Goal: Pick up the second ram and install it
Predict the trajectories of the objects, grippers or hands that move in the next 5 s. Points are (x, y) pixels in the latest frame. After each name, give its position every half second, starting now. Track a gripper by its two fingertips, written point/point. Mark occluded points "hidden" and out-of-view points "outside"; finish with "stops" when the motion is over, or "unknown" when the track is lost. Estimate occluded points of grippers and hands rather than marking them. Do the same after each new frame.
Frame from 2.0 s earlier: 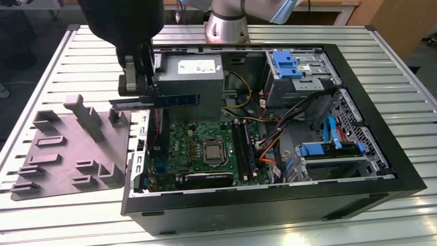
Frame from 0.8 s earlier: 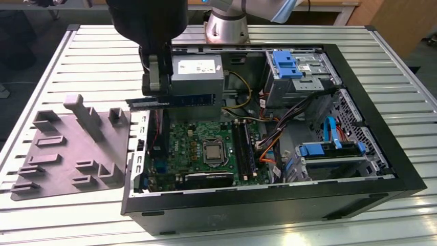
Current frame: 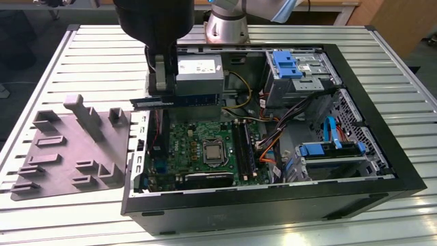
blue RAM stick: (175, 102) (178, 102) (181, 102) (183, 102) (186, 101) (188, 101) (190, 101) (193, 101) (196, 101) (198, 101) (201, 100)
gripper: (169, 102)/(169, 103) (171, 102)/(171, 103) (174, 102)/(174, 103) (176, 102)/(176, 103) (179, 102)/(179, 103) (182, 102)/(182, 103) (184, 102)/(184, 103) (188, 102)/(188, 103) (190, 102)/(190, 102) (193, 101)/(193, 102) (196, 101)/(196, 102)

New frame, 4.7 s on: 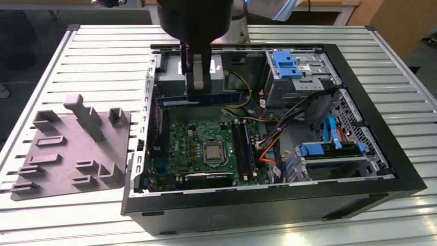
blue RAM stick: (199, 100) (202, 100) (205, 100) (207, 100) (210, 100) (212, 100) (215, 100) stops
gripper: (194, 101)/(194, 102) (197, 101)/(197, 102) (199, 101)/(199, 102) (202, 101)/(202, 102) (204, 101)/(204, 102) (207, 101)/(207, 102) (210, 101)/(210, 102) stops

